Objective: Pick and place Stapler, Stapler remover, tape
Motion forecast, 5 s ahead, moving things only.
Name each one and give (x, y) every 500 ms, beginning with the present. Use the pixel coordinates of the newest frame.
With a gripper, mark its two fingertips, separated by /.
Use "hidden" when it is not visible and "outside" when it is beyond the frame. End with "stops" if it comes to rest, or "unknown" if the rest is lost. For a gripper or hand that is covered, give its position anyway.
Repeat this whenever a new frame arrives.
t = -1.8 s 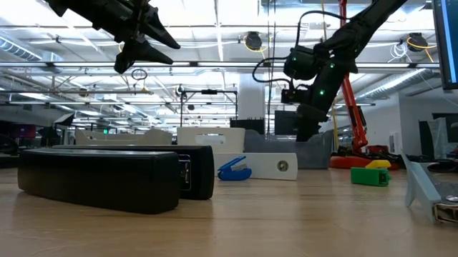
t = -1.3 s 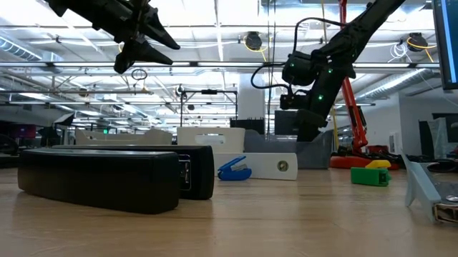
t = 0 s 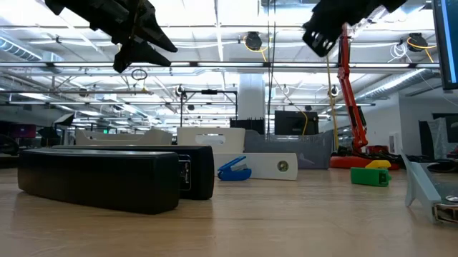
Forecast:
robot's left gripper: (171, 64)/(176, 51) (164, 62)/(170, 49) (139, 44)/(141, 30) (122, 58)/(120, 44) (114, 90)/(110, 78) (117, 83)/(117, 71) (108, 96)/(108, 87) (104, 119)/(104, 109) stops
robot's right gripper: (312, 14)/(305, 28) outside/(341, 13) outside/(334, 22) (347, 36)/(322, 60) (398, 88)/(367, 106) (394, 101)/(362, 117) (409, 132)/(368, 144) (424, 155)/(377, 165) (414, 144)/(368, 156) (418, 159)/(372, 169) (410, 166)/(386, 170)

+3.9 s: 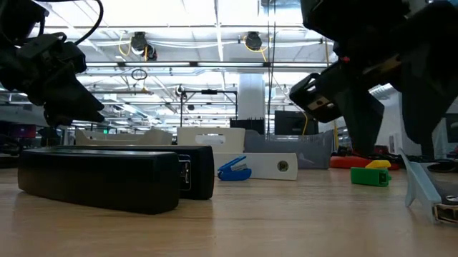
grey-blue staple remover: (435, 194) (435, 194) (435, 194) (428, 193) (402, 168) (322, 75) (258, 76) (270, 116) (276, 138) hidden hidden
robot's left gripper: (103, 119)/(102, 109) (104, 119)/(103, 109) (103, 119)/(103, 109) (103, 119)/(102, 109) (104, 119)/(102, 110) (104, 119)/(102, 110) (104, 119)/(102, 110) (104, 119)/(102, 110) (104, 119)/(102, 110) (105, 116)/(103, 105) (107, 107)/(104, 95)
robot's right gripper: (410, 140)/(364, 153) (429, 168)/(379, 176) (407, 163)/(382, 168) (409, 170)/(392, 173) (381, 166)/(380, 166) (305, 59)/(305, 59) (266, 69)/(266, 69) (275, 109)/(275, 109) (276, 133)/(276, 133) (271, 147)/(271, 147) (270, 149)/(270, 149)

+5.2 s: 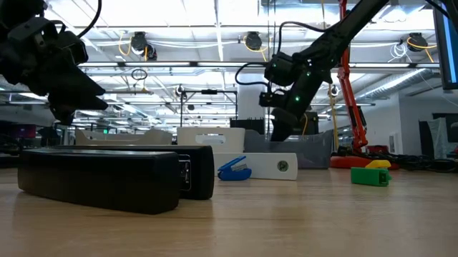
large black stapler: (116, 178) (116, 178) (116, 178) (116, 178) (116, 178) (116, 178) (116, 178) (116, 178) (116, 178) (116, 178) (102, 178)
robot's left gripper: (107, 107)/(104, 94) (107, 106)/(103, 94) (106, 105)/(100, 94) (106, 104)/(103, 89) (105, 98)/(100, 83) (100, 80)/(89, 63) (91, 76)/(76, 58) (91, 77)/(75, 60) (90, 80)/(75, 63) stops
robot's right gripper: (270, 149)/(270, 149) (267, 137)/(268, 136) (257, 68)/(255, 71) (263, 33)/(259, 38) (248, 5)/(245, 13) (211, 20)/(210, 31) (173, 69)/(174, 81) (179, 90)/(182, 113) (164, 114)/(169, 135) (164, 150)/(170, 165) (169, 165)/(173, 173)

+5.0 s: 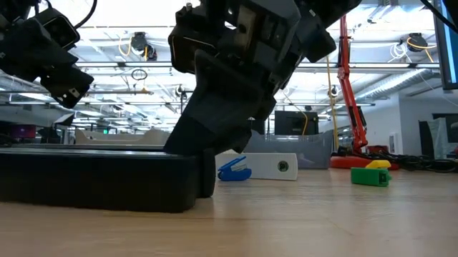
large black stapler: (102, 178) (95, 158) (88, 138) (82, 116) (83, 81) (83, 47) (83, 26) stops
robot's left gripper: (90, 81)/(75, 64) (90, 81)/(76, 64) (89, 82)/(78, 61) (94, 63)/(85, 39) (96, 41)/(81, 17) (89, 2)/outside (97, 27)/(75, 10) (81, 9)/outside (77, 12)/outside (83, 12)/outside (76, 38)/outside
robot's right gripper: (169, 165)/(173, 173) (168, 167)/(170, 170) (148, 143)/(151, 147) (135, 124)/(138, 129) (135, 101)/(137, 108) (138, 51)/(139, 59) (146, 42)/(146, 50) stops

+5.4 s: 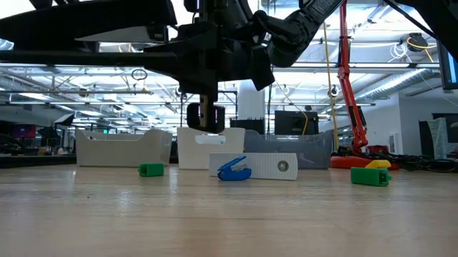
large black stapler: (85, 32) (88, 33) (92, 39) (97, 50) (89, 52) (75, 62) (61, 73) (66, 77) (83, 76) (151, 71) (199, 68)
robot's left gripper: (93, 63)/(48, 16) (103, 74)/(60, 32) (103, 78)/(63, 45) (95, 73)/(78, 60) (73, 79)/(54, 68) (60, 83)/(41, 75) (41, 89)/(21, 83) (31, 89)/(13, 84) (55, 89)/(44, 83) (146, 75)/(155, 66) (199, 74)/(210, 68)
robot's right gripper: (147, 47)/(147, 54) (146, 47)/(146, 55) (145, 48)/(145, 56) (146, 48)/(147, 56) (141, 50)/(143, 65) (140, 42)/(142, 61) (146, 39)/(148, 59) (194, 54)/(196, 74) (288, 84)/(288, 85) (359, 119)/(359, 119) (378, 124)/(378, 124)

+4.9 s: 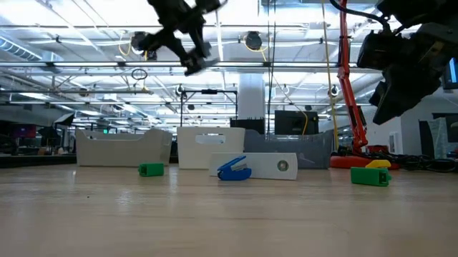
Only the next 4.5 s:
large black stapler: (198, 61) (201, 98) (203, 123) (202, 132) (202, 135) (201, 136) (202, 141) hidden hidden hidden
robot's left gripper: (191, 66)/(202, 59) (209, 107)/(221, 103) (197, 122)/(210, 120) (192, 135)/(204, 134) (188, 137)/(201, 136) (188, 136)/(200, 136) (188, 142)/(200, 142) (187, 144)/(202, 144) (185, 144)/(204, 144) (194, 117)/(213, 114)
robot's right gripper: (377, 124)/(377, 124) (381, 125)/(381, 125) (385, 126)/(385, 126) stops

